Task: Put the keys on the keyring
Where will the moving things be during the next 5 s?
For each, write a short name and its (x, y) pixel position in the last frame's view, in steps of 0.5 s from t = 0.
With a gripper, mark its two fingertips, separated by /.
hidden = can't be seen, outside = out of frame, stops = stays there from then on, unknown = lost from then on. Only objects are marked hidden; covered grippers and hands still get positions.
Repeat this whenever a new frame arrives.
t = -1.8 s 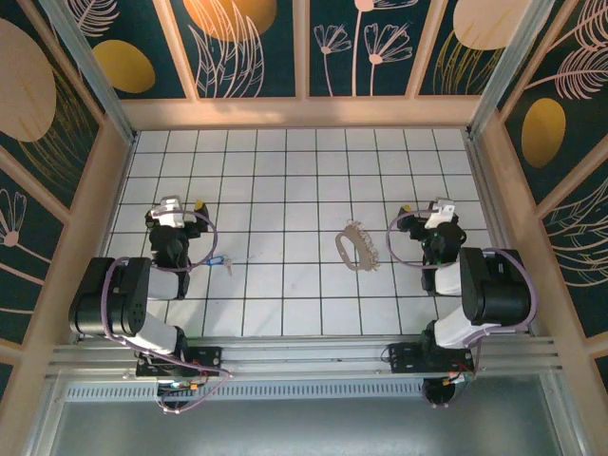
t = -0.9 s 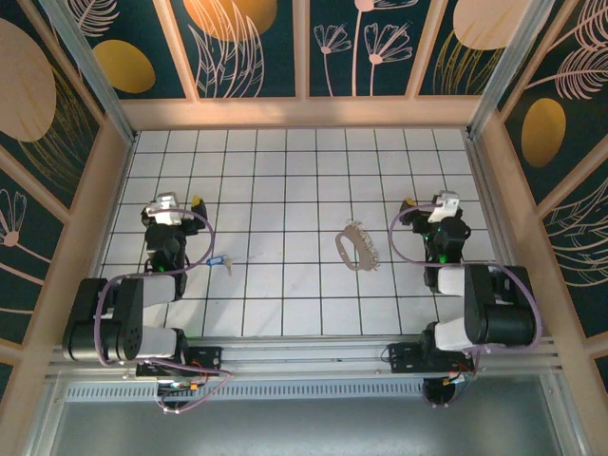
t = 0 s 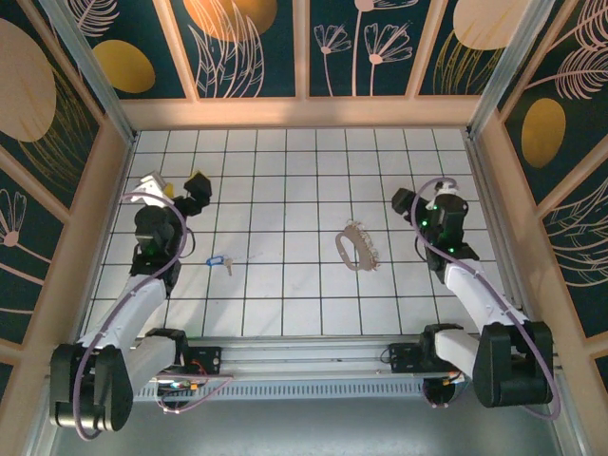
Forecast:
metal key organizer plate with rings: (357, 246) (357, 246) (357, 246) (349, 245) (341, 243) stops
robot's left gripper: (172, 184)/(198, 172) (235, 204)/(262, 199) (263, 218)/(290, 218) (264, 217)/(292, 217) (266, 218)/(294, 218) (271, 219)/(298, 220) (272, 217)/(299, 218) stops
robot's right gripper: (401, 192)/(423, 205) (370, 230)/(389, 238) (360, 240)/(379, 246) (335, 228)/(349, 231) (344, 220)/(368, 227) (350, 254)/(372, 261) (346, 259)/(368, 265) (344, 261)/(365, 267) (343, 255)/(365, 260) (348, 255)/(369, 260) (344, 241)/(366, 245)

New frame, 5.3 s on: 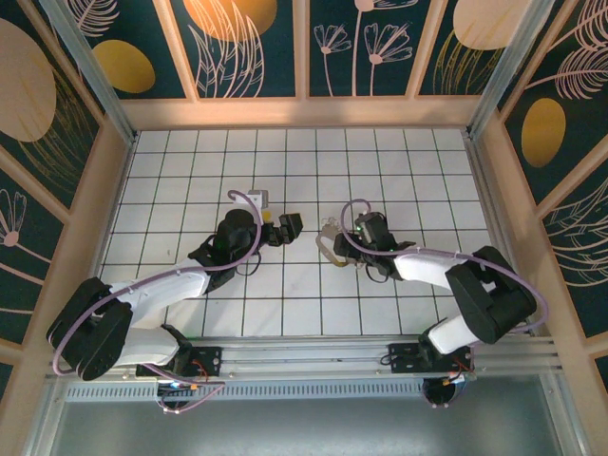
robot's right gripper: (340, 243)/(362, 247) (332, 232)/(352, 235) (345, 249)/(368, 254) (345, 256)/(368, 262) (338, 255)/(360, 259) (332, 251)/(354, 255) (328, 259)/(351, 260) (329, 265)/(352, 265) (333, 262)/(356, 262) (338, 262)/(356, 260) (342, 263)/(355, 261)

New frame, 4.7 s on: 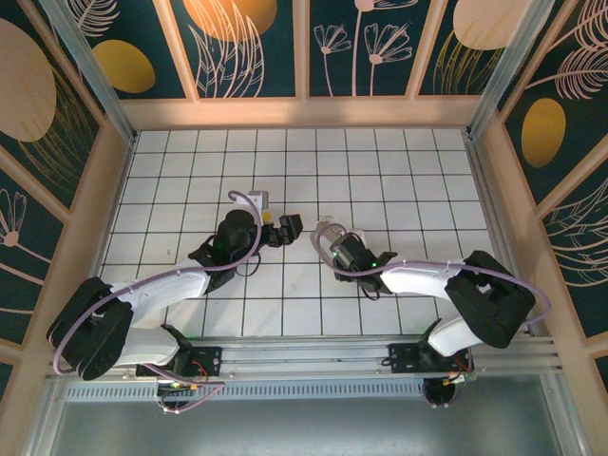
metal key organizer plate with rings: (332, 242) (332, 242) (332, 242) (329, 241) (326, 239) (322, 236) (329, 239) (329, 231) (317, 218) (312, 217) (320, 221)
robot's left gripper: (271, 215)/(299, 216) (271, 215)/(299, 217) (272, 216)/(299, 217) (273, 217)/(300, 219) (271, 213)/(299, 216) (268, 203)/(297, 208) (274, 200)/(298, 208) (286, 184)/(300, 195) (306, 188)/(310, 194) (315, 187)/(316, 192) (317, 190)/(319, 195)
robot's right gripper: (342, 264)/(357, 262) (343, 263)/(355, 260) (348, 262)/(354, 260) (354, 261)/(354, 261) (354, 239)/(354, 239) (337, 223)/(337, 223) (326, 224)/(326, 224) (322, 213)/(322, 213) (323, 197)/(323, 197) stops

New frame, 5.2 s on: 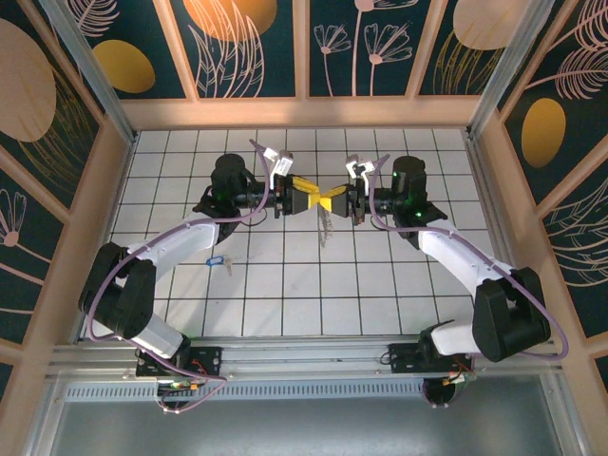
metal key organizer plate with rings: (325, 223) (327, 223) (316, 219) (314, 217) (328, 208) (325, 214) (323, 218) (324, 219) (326, 215) (329, 214) (320, 206)
robot's left gripper: (318, 190)/(320, 196) (319, 191)/(320, 199) (319, 194)/(320, 197) (321, 192)/(321, 192) (320, 186)/(320, 186) (321, 192)/(321, 192) (322, 194)/(322, 194) (323, 196)/(323, 196) (316, 181)/(321, 190) (304, 176)/(312, 187) (304, 175)/(307, 185)
robot's right gripper: (321, 200)/(321, 200) (321, 199)/(321, 199) (321, 199)/(321, 199) (323, 195)/(323, 195) (329, 191)/(333, 181) (336, 191)/(341, 182) (330, 197)/(332, 191) (329, 197)/(329, 197) (333, 194)/(333, 194) (335, 188)/(335, 188) (326, 185)/(326, 185)

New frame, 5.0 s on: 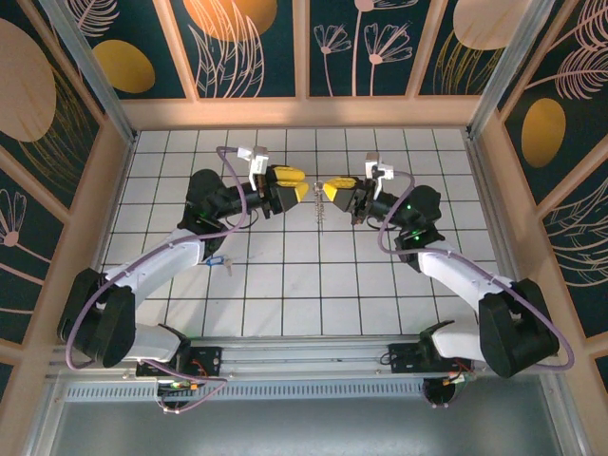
metal key organizer plate with rings: (320, 206) (312, 206) (307, 208) (306, 209) (306, 210) (304, 214) (304, 217) (310, 226) (318, 226) (326, 225) (324, 227)
robot's left gripper: (304, 175)/(307, 185) (304, 176)/(306, 184) (304, 176)/(306, 184) (306, 180)/(306, 183) (306, 184)/(306, 184) (305, 187)/(305, 187) (304, 194)/(304, 194) (311, 202)/(311, 202) (321, 199)/(321, 199) (324, 202)/(324, 202) (325, 203)/(325, 203)
robot's right gripper: (326, 185)/(326, 185) (319, 183)/(319, 183) (315, 185)/(315, 185) (312, 184)/(312, 184) (312, 185)/(312, 184) (340, 173)/(352, 165) (351, 191)/(369, 190) (337, 213)/(344, 205) (334, 209)/(337, 200) (329, 205)/(330, 198) (326, 207)/(326, 203)

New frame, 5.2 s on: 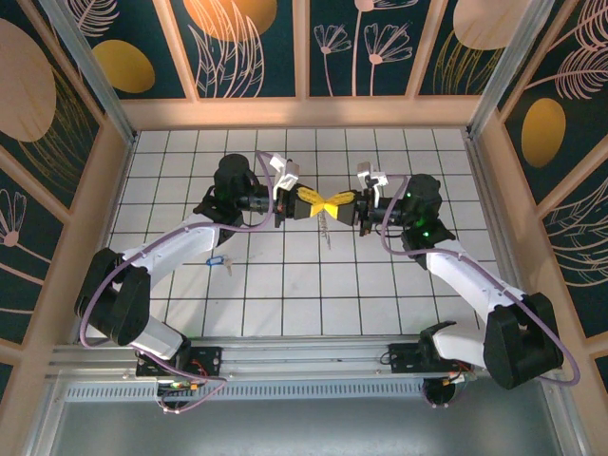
metal key organizer plate with rings: (324, 227) (326, 229) (324, 228) (324, 215) (321, 205) (317, 202) (315, 200) (313, 199) (312, 199) (311, 204) (309, 205)
robot's left gripper: (324, 204)/(324, 204) (325, 199)/(325, 203) (315, 168)/(322, 192) (286, 153)/(309, 175) (247, 147)/(279, 154) (261, 153)/(285, 167) (284, 166)/(289, 176) (296, 175)/(296, 184) (302, 176)/(303, 185) (305, 175)/(306, 184) (308, 175)/(309, 183)
robot's right gripper: (326, 205)/(326, 205) (327, 204)/(327, 204) (331, 202)/(331, 202) (334, 192)/(334, 192) (331, 180)/(331, 180) (312, 182)/(312, 182) (317, 177)/(317, 177) stops

